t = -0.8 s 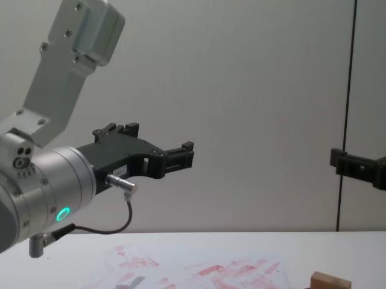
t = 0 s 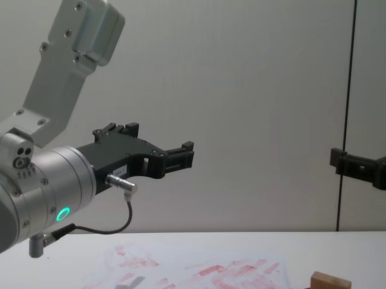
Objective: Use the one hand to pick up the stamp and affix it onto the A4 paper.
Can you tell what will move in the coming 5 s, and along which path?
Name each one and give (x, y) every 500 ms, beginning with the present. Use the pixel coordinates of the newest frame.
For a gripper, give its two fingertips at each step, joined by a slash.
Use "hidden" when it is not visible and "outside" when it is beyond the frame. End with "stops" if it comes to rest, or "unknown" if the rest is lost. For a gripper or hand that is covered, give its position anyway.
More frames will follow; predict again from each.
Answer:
wooden stamp: (330, 287) (330, 287) (330, 287) (330, 287) (330, 287) (330, 287) (330, 287) (330, 287) (321, 285) (285, 271) (248, 258)
right gripper: (334, 157)/(385, 143) (345, 173)/(385, 158) (351, 196)/(385, 179) (339, 242)/(384, 221) (324, 268)/(372, 245) (310, 288)/(360, 265) (307, 288)/(348, 274) (316, 288)/(337, 282) (308, 287)/(324, 283) (272, 275)/(288, 270) (236, 263)/(251, 257)

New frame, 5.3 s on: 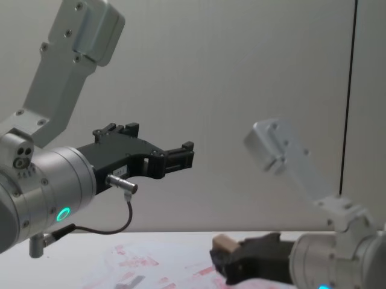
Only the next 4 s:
wooden stamp: (226, 250) (225, 257) (224, 263) (232, 246) (282, 228) (318, 245) (317, 261) (316, 277) (316, 287)
right gripper: (214, 256)/(229, 249) (213, 262)/(228, 255) (212, 268)/(227, 261) (221, 250)/(236, 244) (269, 233)/(285, 226) (303, 249)/(322, 242) (300, 264)/(325, 254) (298, 279)/(328, 266) (296, 288)/(330, 273)

